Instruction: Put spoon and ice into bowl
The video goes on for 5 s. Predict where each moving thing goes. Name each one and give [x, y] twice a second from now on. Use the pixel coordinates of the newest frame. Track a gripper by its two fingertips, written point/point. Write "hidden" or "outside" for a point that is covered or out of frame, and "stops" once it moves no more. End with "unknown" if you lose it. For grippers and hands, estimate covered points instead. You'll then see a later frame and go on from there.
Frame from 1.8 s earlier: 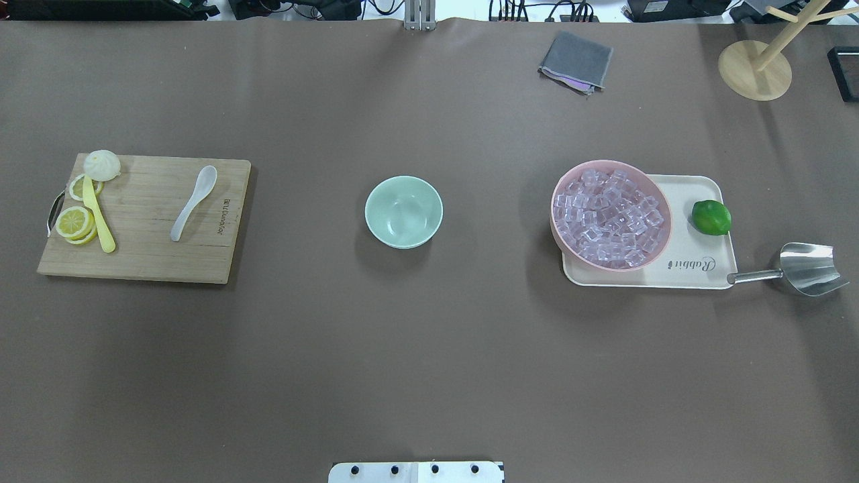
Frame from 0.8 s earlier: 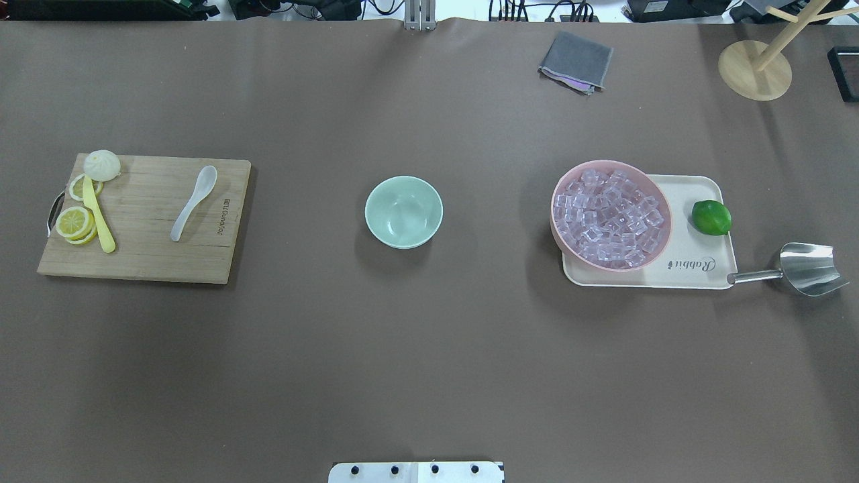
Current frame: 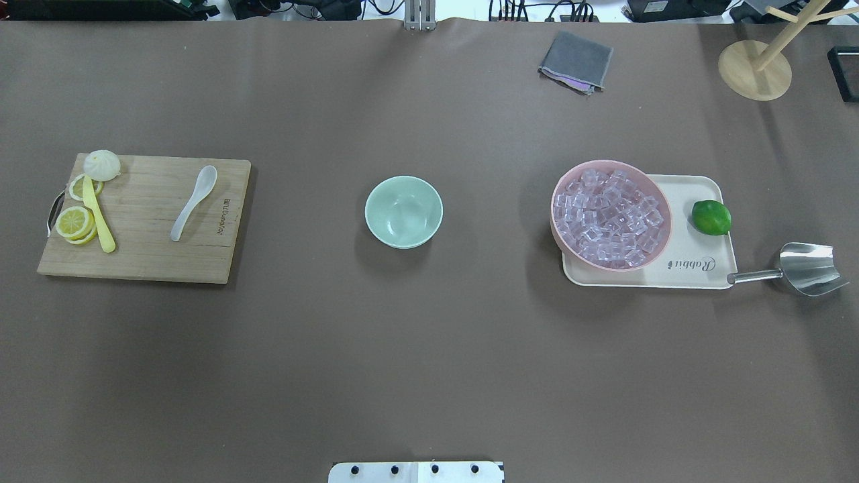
robot's left gripper: outside outside outside outside [0, 95]/[50, 111] [110, 147]/[154, 159] [154, 182]/[191, 195] [167, 195]/[197, 206] [170, 197]/[198, 207] [175, 201]/[195, 208] [183, 209]/[201, 214]
robot's right gripper: outside outside outside outside outside outside outside [855, 151]/outside stops

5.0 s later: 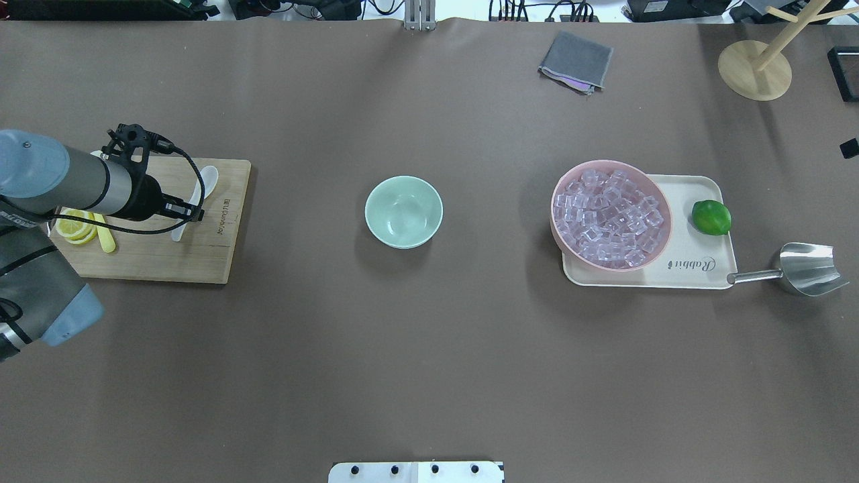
white ceramic spoon: [197, 200] [189, 211] [193, 178] [198, 139] [203, 123] stops
robot's left gripper: [183, 209]/[201, 214] [179, 229]/[186, 231] [167, 197]/[173, 198] [186, 157]/[193, 157] [198, 146]/[205, 146] stops
robot's right gripper: [849, 152]/outside [848, 151]/outside [813, 139]/outside [681, 149]/[733, 147] [617, 162]/[669, 180] [611, 196]/[663, 223] [583, 227]/[634, 253] [579, 237]/[622, 258] [575, 244]/[613, 261] stops

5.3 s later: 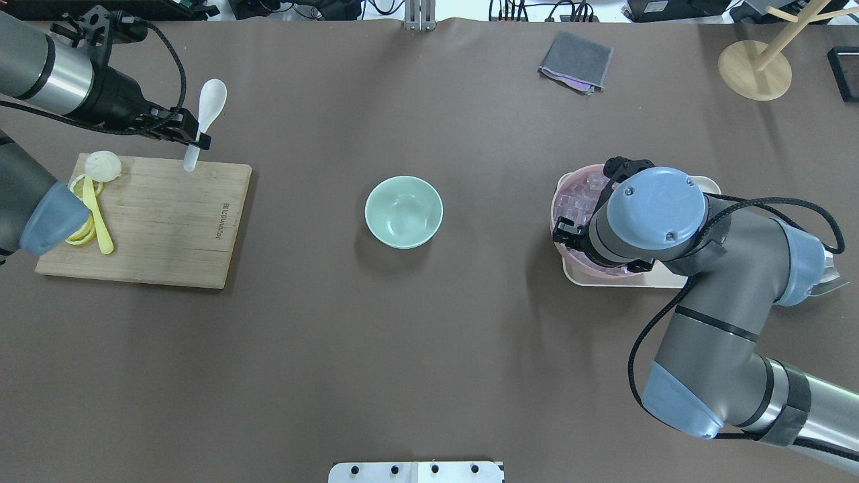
white ceramic spoon: [207, 119] [207, 118] [207, 118] [208, 117] [207, 116] [204, 107] [207, 103] [211, 101] [216, 99] [222, 96] [229, 93]
robot's left gripper: [200, 143]/[207, 143] [200, 142]/[207, 143] [200, 142]/[207, 142] [201, 142]/[208, 142] [200, 140]/[207, 140] [196, 131]/[203, 131] [197, 128]/[205, 129] [204, 125]/[211, 127] [207, 124]/[214, 126] [213, 121]/[220, 123] [220, 118]/[226, 120]
robot's right gripper: [573, 245]/[611, 260] [572, 242]/[610, 257] [568, 241]/[606, 258] [564, 241]/[601, 259] [560, 235]/[597, 256] [561, 221]/[596, 249] [571, 212]/[601, 245] [561, 216]/[588, 249] [557, 228]/[583, 262] [560, 234]/[585, 269] [572, 243]/[597, 276]

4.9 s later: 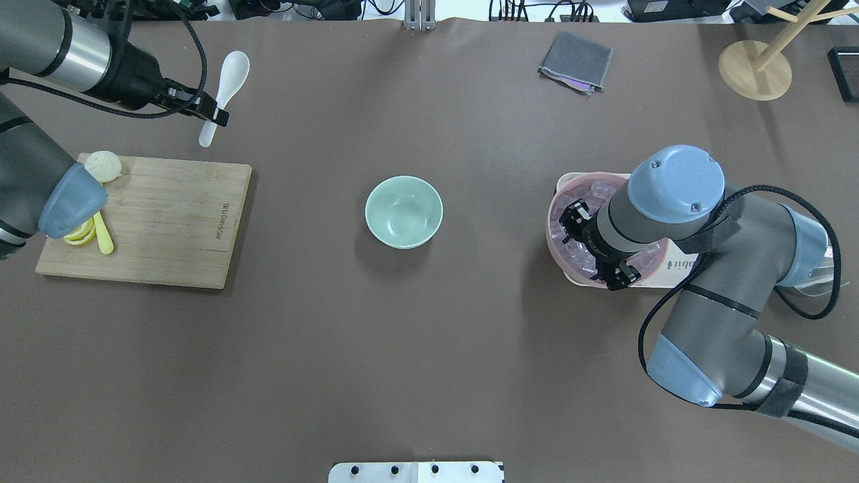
white ceramic spoon: [227, 93] [232, 93] [235, 93] [237, 91] [247, 86] [293, 133] [347, 191] [388, 229] [401, 225] stops
clear ice cube: [577, 252] [576, 256] [574, 261] [572, 264] [591, 231] [592, 202] [590, 174] [574, 160] [530, 172] hidden hidden
robot's left gripper: [218, 118]/[225, 120] [222, 118]/[229, 120] [224, 119]/[231, 121] [227, 117]/[234, 118] [235, 112]/[242, 113] [297, 155]/[305, 155] [363, 237]/[371, 237] [377, 247]/[386, 247] [356, 212]/[395, 211] [273, 144]/[319, 147] [219, 113]/[263, 119]
robot's right gripper: [571, 241]/[596, 275] [567, 245]/[592, 279] [561, 253]/[584, 283] [563, 263]/[573, 275] [579, 233]/[589, 246] [608, 195]/[621, 205] [601, 156]/[615, 164] [568, 152]/[583, 159] [525, 164]/[541, 169] [460, 172]/[475, 176] [415, 197]/[429, 199]

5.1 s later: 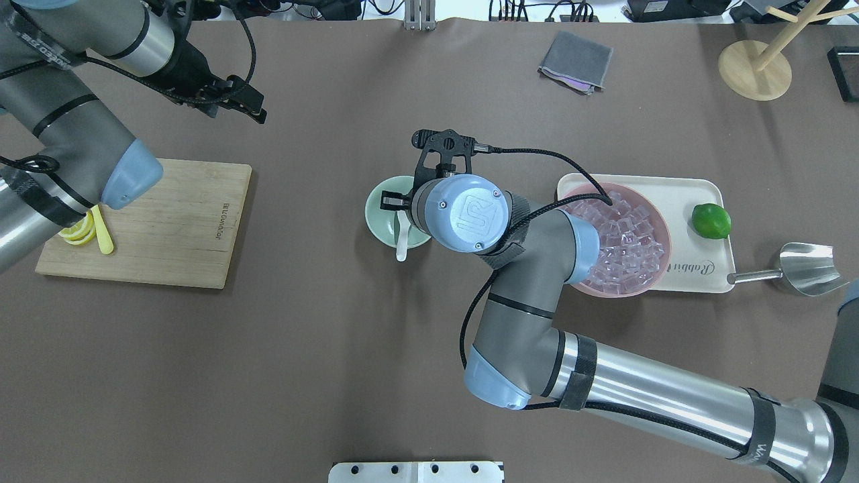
robot's left gripper: [216, 112]/[261, 118] [195, 108]/[239, 114] [142, 83]/[189, 88] [65, 79]/[116, 90] outside outside outside outside outside outside outside
robot's right gripper: [411, 201]/[428, 203] [416, 177]/[464, 184] [621, 113]/[677, 113] [835, 131]/outside outside outside outside stops

